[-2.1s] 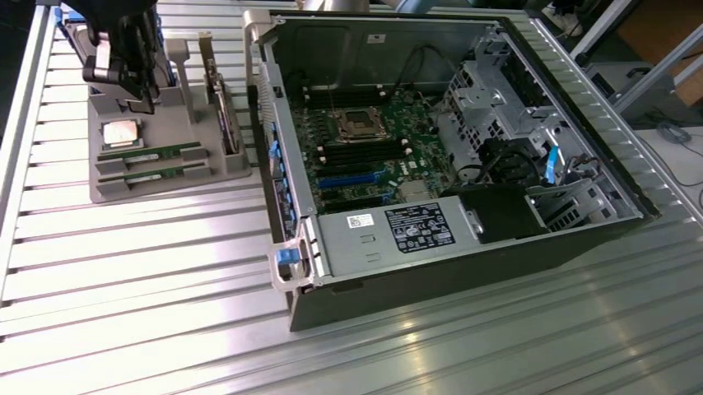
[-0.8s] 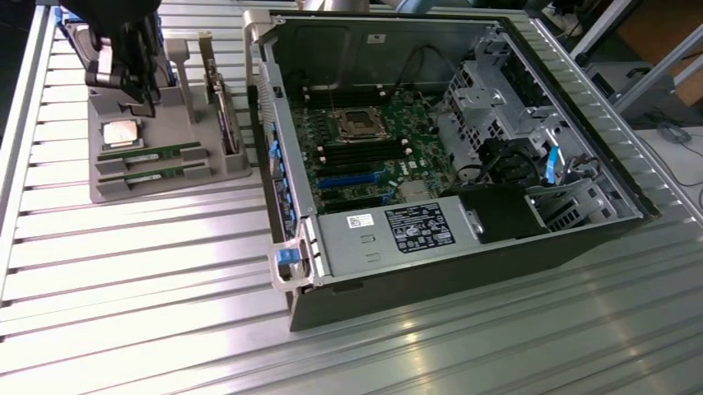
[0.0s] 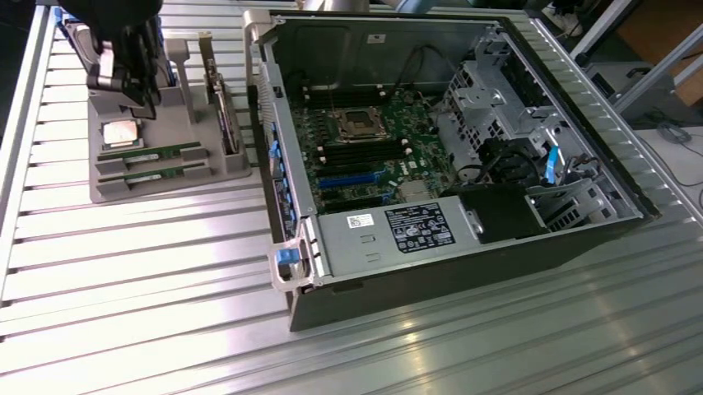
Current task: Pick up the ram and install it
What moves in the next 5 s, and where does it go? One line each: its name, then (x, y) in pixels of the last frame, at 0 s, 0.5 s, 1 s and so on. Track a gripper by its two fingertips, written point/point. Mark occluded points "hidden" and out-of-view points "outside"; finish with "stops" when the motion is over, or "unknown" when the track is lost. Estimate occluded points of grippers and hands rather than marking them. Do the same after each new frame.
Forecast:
robot gripper: (146, 118)/(144, 109) (147, 120)/(144, 110) (147, 121)/(145, 111) (148, 122)/(145, 113) (148, 124)/(146, 114) (148, 125)/(146, 115) (149, 127)/(146, 117) (149, 128)/(147, 118) stops

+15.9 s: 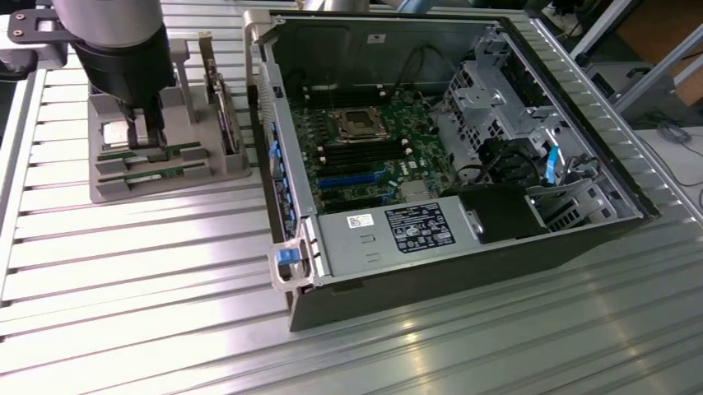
robot gripper: (158, 160)/(156, 150) (157, 162)/(155, 152) (156, 163)/(153, 153) (155, 165)/(153, 155) (155, 167)/(153, 157) (155, 170)/(153, 160) (155, 172)/(153, 163) (155, 176)/(153, 166) stops

